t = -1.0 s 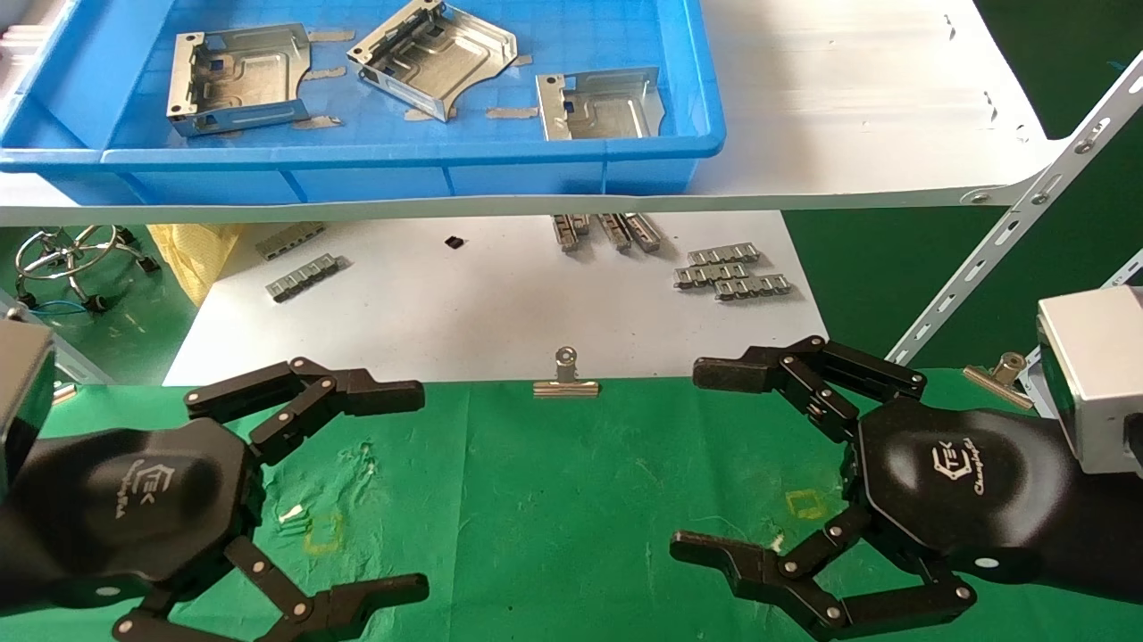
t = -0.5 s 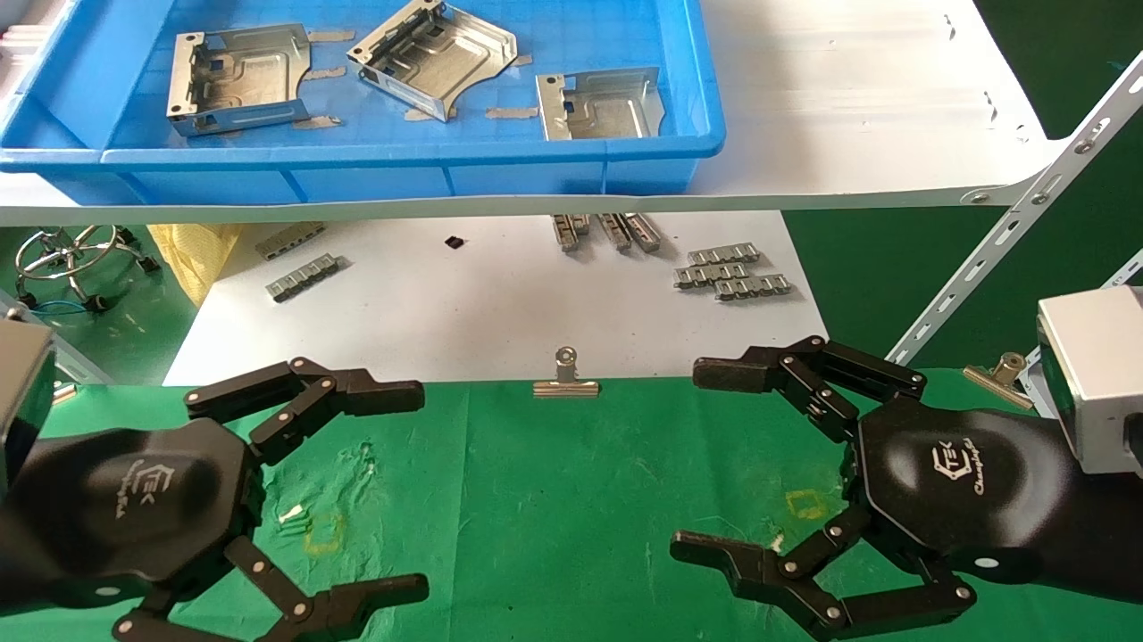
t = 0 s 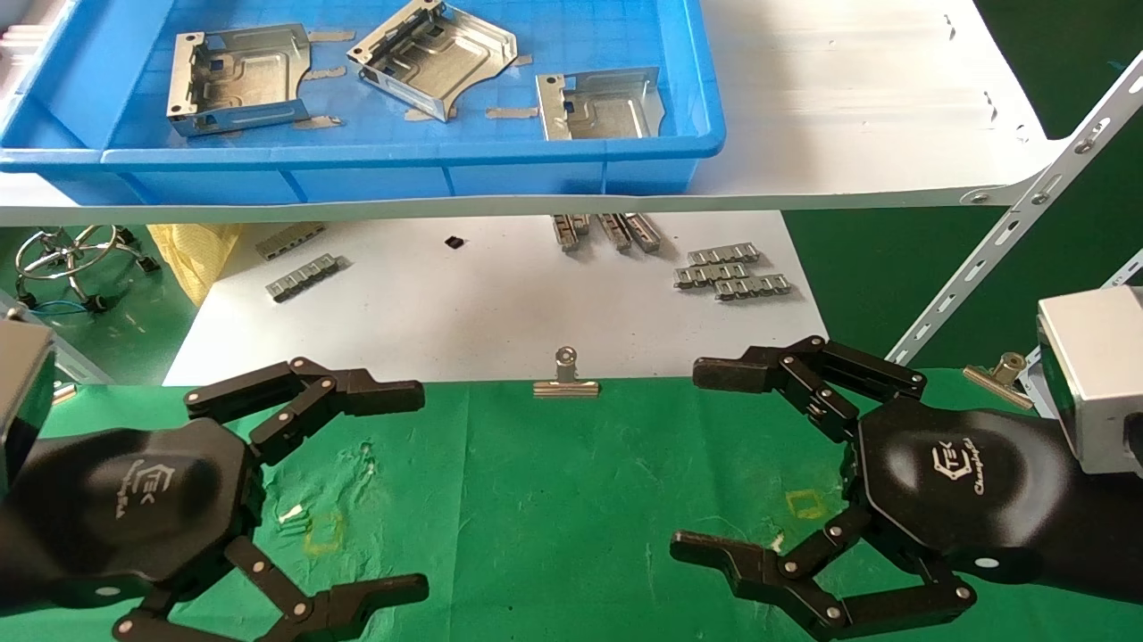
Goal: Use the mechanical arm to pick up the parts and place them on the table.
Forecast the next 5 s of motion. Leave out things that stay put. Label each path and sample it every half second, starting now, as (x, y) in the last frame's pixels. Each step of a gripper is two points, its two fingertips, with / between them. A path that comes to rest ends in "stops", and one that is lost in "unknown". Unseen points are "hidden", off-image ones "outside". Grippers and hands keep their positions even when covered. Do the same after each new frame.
robot's left gripper: (422, 563)/(418, 405) (422, 563)/(418, 405) (422, 563)/(418, 405) (422, 563)/(418, 405) (422, 563)/(418, 405) (423, 452)/(412, 290) (431, 39)/outside (440, 11)/outside (439, 27)/outside (431, 28)/(395, 3) outside
robot's right gripper: (684, 545)/(693, 372) (681, 540)/(690, 374) (666, 513)/(675, 391) (655, 472)/(659, 422) (654, 451)/(655, 440) (654, 450)/(654, 441) (654, 450)/(654, 441) (654, 450)/(654, 441) (654, 452)/(655, 439) (655, 474)/(659, 420) (667, 516)/(676, 389)

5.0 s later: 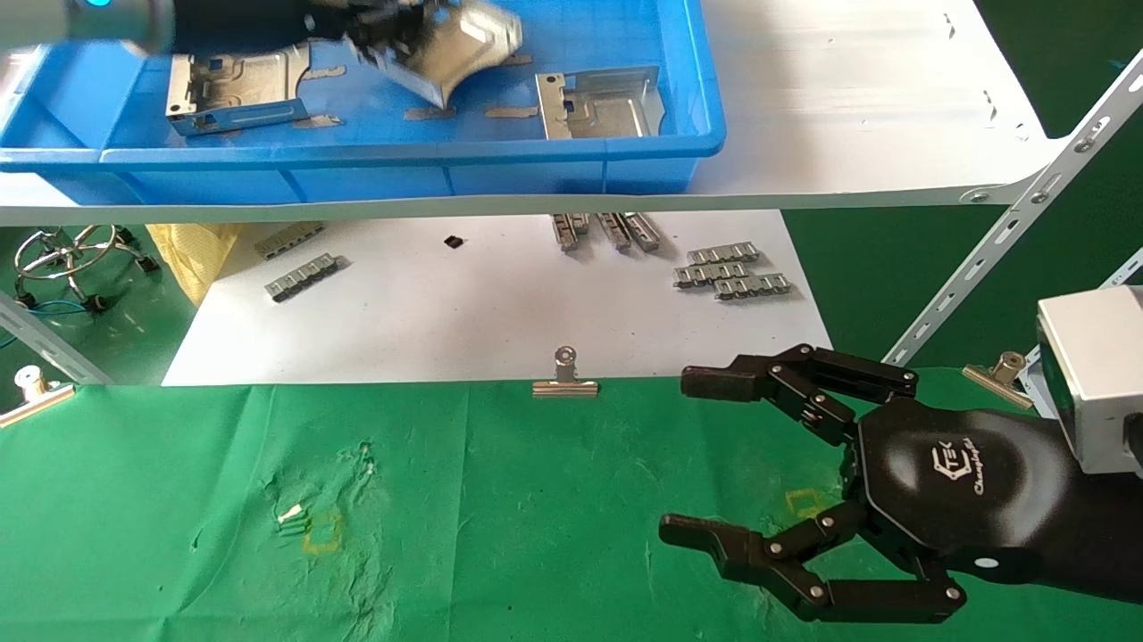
silver metal bracket: (448, 46) (493, 23) (408, 256) (324, 488) (296, 542) (294, 532) (300, 510) stops
robot's left gripper: outside outside (433, 131)/(430, 113) (349, 440)/(351, 426) (328, 502)/(331, 489) (338, 458)/(339, 434) (351, 435)/(343, 380) (362, 451)/(350, 366) (392, 465)/(379, 365) (411, 484)/(400, 370) (420, 525)/(413, 387)
robot's right gripper: (667, 516)/(676, 389) (681, 541)/(690, 374) stops

